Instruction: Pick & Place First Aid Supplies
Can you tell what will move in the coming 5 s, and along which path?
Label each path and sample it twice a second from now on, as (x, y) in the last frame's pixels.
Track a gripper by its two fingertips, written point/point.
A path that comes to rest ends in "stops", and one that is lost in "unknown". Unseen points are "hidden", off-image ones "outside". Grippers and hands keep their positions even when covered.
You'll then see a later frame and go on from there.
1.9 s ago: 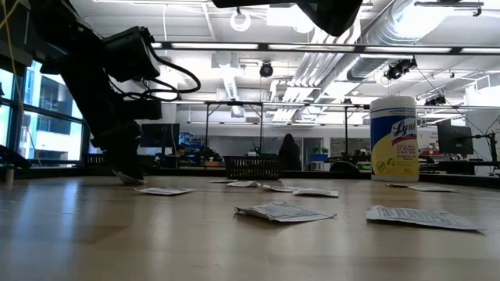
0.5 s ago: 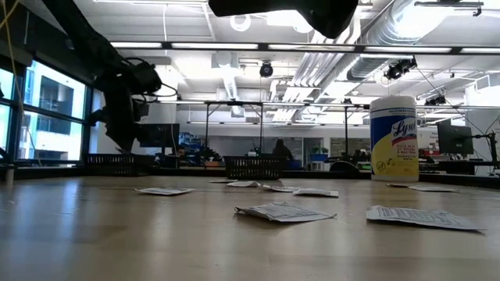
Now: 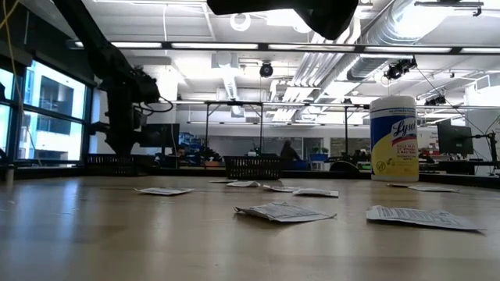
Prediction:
white first aid packet: (164, 191) (164, 191) (164, 191) (166, 190) (169, 189) (170, 185) (167, 165) (144, 134) hidden hidden hidden
robot's left gripper: (126, 162)/(126, 162) (130, 150)/(138, 150) (158, 118)/(161, 115) (167, 148)/(160, 141) (174, 190)/(168, 191) (169, 194)/(168, 194) (173, 173)/(173, 173) (141, 127)/(141, 127) (123, 140)/(123, 140) (130, 152)/(131, 153) (119, 146)/(126, 150)

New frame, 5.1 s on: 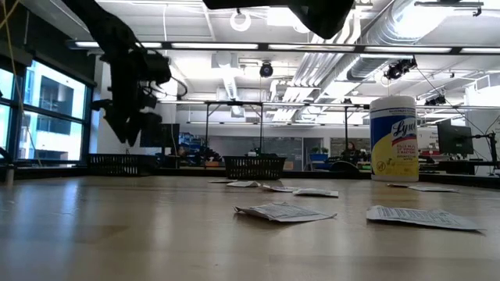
white first aid packet: (244, 184) (244, 184) (244, 184) (244, 184) (244, 184) (244, 184) (244, 184) (244, 183) (221, 151) (166, 143) (135, 152)
robot's left gripper: (124, 142)/(132, 145) (166, 125)/(170, 123) (191, 151)/(195, 149) (204, 161)/(209, 161) (233, 148)/(236, 147) (252, 176)/(258, 178) (253, 186)/(259, 188) (253, 191)/(254, 191) (242, 150)/(242, 150) (158, 129)/(158, 129) (135, 147)/(135, 147)
robot's right gripper: outside/(204, 0) outside outside (255, 73)/(268, 86) (288, 113)/(300, 119) (291, 119)/(302, 123) (289, 115)/(301, 121) (286, 113)/(299, 119) (294, 111)/(306, 119) (286, 91)/(300, 105) (280, 85)/(294, 101)

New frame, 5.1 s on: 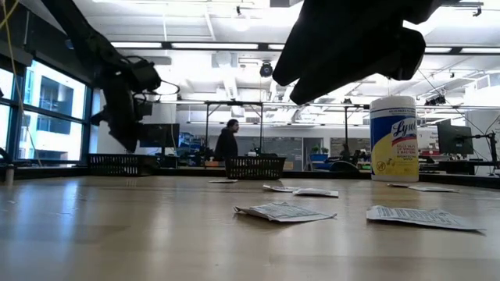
robot's left gripper: (133, 151)/(133, 151) (131, 154)/(136, 156) (185, 133)/(190, 132) (223, 163)/(229, 162) (212, 184)/(217, 185) (214, 189)/(215, 189) (224, 146)/(219, 142) (241, 126)/(232, 121) (251, 152)/(243, 151) (247, 190)/(241, 190) (238, 197)/(237, 198)
robot's right gripper: (280, 85)/(294, 101) (278, 83)/(293, 100) (278, 83)/(293, 100) (282, 69)/(297, 91) (277, 61)/(292, 84) (276, 59)/(291, 82) (276, 57)/(291, 81) (324, 22)/(327, 57) (314, 26)/(318, 57) (307, 25)/(312, 57) (307, 25)/(312, 56)

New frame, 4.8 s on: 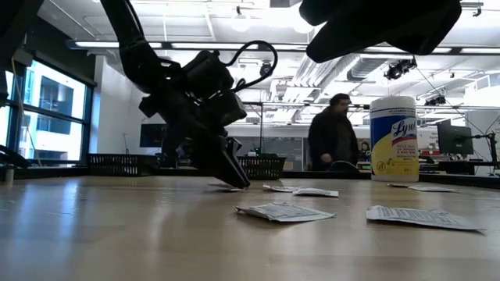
white first aid packet: (227, 187) (221, 180) (196, 135) (171, 122) (150, 137) (131, 152) hidden hidden hidden hidden hidden
robot's left gripper: (244, 192)/(240, 193) (235, 188)/(235, 188) (211, 134)/(211, 134) (144, 124)/(144, 124) (132, 145)/(132, 145) (129, 152)/(129, 152) (131, 169)/(131, 169) (130, 168)/(135, 169) (123, 144)/(132, 146) (128, 153)/(137, 154) (127, 167)/(135, 168)
robot's right gripper: (307, 25)/(312, 57) (305, 22)/(311, 54) (303, 9)/(309, 47) outside/(311, 32) outside/(298, 23) outside/(301, 21) outside/(308, 21) outside/(308, 21) outside/(299, 22) outside/(296, 23) outside/(295, 23)

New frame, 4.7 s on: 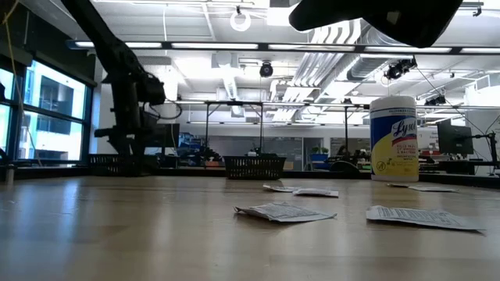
white first aid packet: (282, 189) (282, 189) (282, 189) (282, 189) (282, 189) (282, 189) (282, 189) (278, 189) (273, 189) (268, 189) (259, 190)
robot's left gripper: (129, 165)/(138, 165) (128, 162)/(137, 163) (142, 132)/(149, 131) (180, 106)/(180, 99) (176, 108)/(172, 102) (175, 107)/(169, 101) (175, 110)/(170, 104) (174, 114)/(169, 108) stops
robot's right gripper: outside/(294, 23) outside/(296, 23) outside/(296, 31) (249, 63)/(265, 74) (274, 130)/(287, 129) (278, 158)/(289, 154) (277, 182)/(288, 176) (265, 184)/(276, 180) (222, 173)/(238, 177) (241, 179)/(257, 180) (257, 187)/(273, 187)

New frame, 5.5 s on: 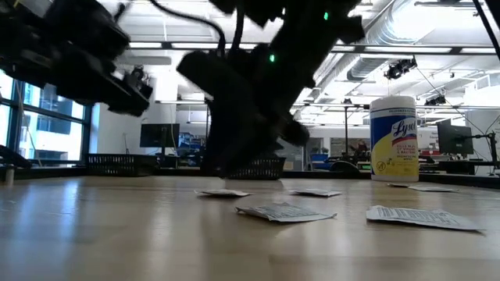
white first aid packet: (223, 193) (224, 193) (224, 193) (227, 193) (231, 188) (213, 171) (211, 173) (200, 191) (202, 191) (203, 187) (200, 177)
robot's left gripper: (146, 107)/(128, 100) (161, 115)/(142, 114) (222, 181)/(210, 190) (232, 210)/(226, 218) (228, 210)/(228, 210) (223, 147)/(223, 147) (208, 145)/(208, 145) (195, 160)/(188, 164) (200, 187)/(189, 194) (193, 208)/(188, 212) (198, 183)/(198, 183)
robot's right gripper: (204, 173)/(219, 176) (217, 107)/(234, 118) (236, 82)/(254, 101) (230, 72)/(250, 93) (239, 81)/(258, 100) (264, 102)/(282, 121) (262, 110)/(279, 127) (259, 110)/(276, 127) (253, 102)/(270, 121) stops

